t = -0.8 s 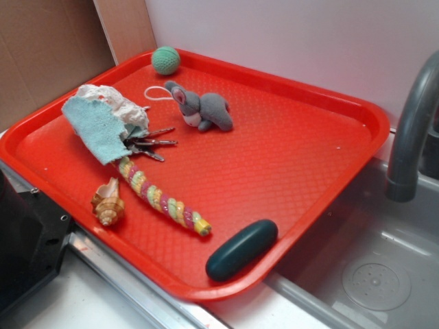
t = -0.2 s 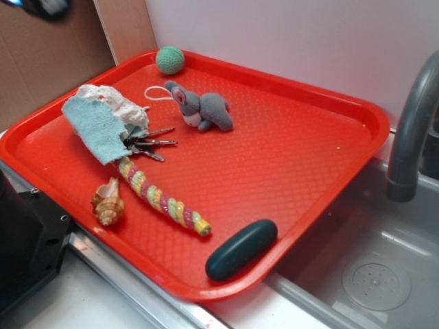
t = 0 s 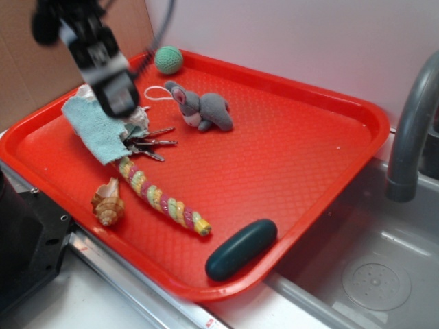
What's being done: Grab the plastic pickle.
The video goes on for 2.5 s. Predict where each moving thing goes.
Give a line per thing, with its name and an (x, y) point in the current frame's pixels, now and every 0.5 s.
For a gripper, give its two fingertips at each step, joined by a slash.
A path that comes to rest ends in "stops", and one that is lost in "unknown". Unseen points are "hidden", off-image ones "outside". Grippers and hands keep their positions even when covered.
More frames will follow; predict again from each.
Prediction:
dark green plastic pickle: (241, 249) (241, 249) (238, 240) (229, 220) (230, 219) (182, 159)
robot's right gripper: (108, 78)/(128, 106) (222, 208)/(233, 267) (229, 206)/(245, 255) (222, 210)/(237, 258) (236, 222)/(243, 257) (163, 130)/(179, 152)

